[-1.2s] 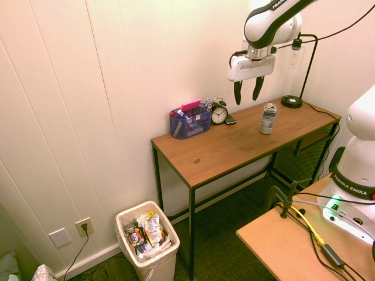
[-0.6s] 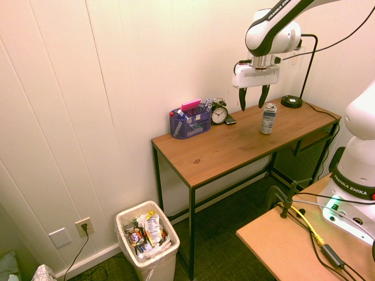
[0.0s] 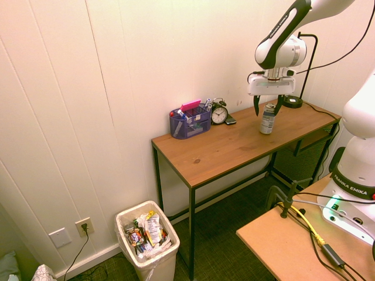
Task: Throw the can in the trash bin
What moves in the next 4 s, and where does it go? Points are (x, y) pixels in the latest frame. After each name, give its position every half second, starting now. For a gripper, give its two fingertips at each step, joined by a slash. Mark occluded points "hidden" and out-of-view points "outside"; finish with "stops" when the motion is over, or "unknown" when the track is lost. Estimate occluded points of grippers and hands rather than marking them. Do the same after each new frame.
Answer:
silver drink can: (268, 119) (269, 118) (270, 116) (269, 115) (268, 114) (258, 106) (222, 109) (179, 116) (137, 122)
robot gripper: (257, 116)/(275, 115) (259, 118)/(277, 117) (262, 119)/(279, 119) (263, 119)/(276, 118) (264, 118)/(273, 116) (254, 109)/(264, 107) (218, 112)/(228, 110) (175, 119)/(186, 116) (131, 125)/(144, 122)

